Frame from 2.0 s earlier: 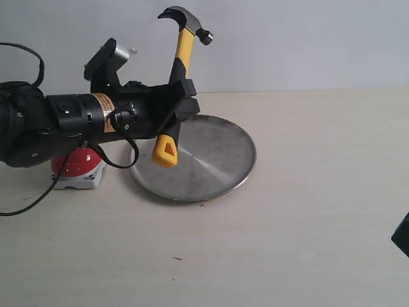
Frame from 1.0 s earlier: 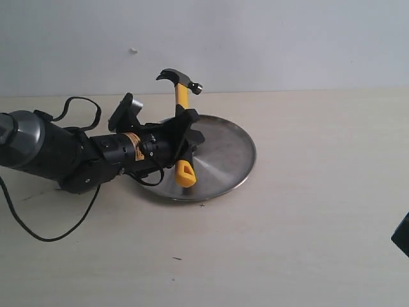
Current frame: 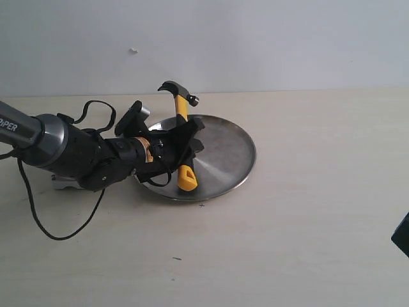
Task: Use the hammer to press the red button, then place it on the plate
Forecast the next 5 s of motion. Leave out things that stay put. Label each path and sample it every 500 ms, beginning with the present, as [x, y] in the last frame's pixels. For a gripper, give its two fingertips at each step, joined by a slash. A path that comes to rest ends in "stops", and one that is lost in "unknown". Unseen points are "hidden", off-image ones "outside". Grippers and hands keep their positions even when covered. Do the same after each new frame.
yellow and black claw hammer: [183, 136] [190, 140] [192, 127] [183, 137] [180, 138] [181, 139] [187, 136] [185, 137] [186, 138] [191, 142] [197, 147]
robot's left gripper: [195, 152]/[203, 144] [202, 157]/[210, 150] [205, 144]/[212, 136] [192, 155]/[201, 147] [189, 156]/[198, 148] [190, 158]/[199, 150] [195, 154]/[204, 146] [193, 155]/[203, 148] [193, 155]/[203, 147] [191, 157]/[208, 143] [195, 162]/[216, 146]

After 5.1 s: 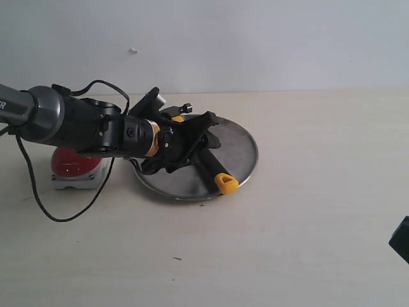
robot's left gripper: [198, 160]/[219, 144] [209, 135]/[214, 132] [128, 96]/[129, 96] outside outside outside outside outside stops
robot's right gripper: [396, 233]/[396, 232] [396, 233]/[396, 232] [396, 233]/[396, 232] [396, 233]/[396, 232] [395, 234]/[395, 234] [393, 238]/[393, 238] [393, 238]/[393, 238] [393, 238]/[393, 238] [393, 238]/[393, 238] outside outside

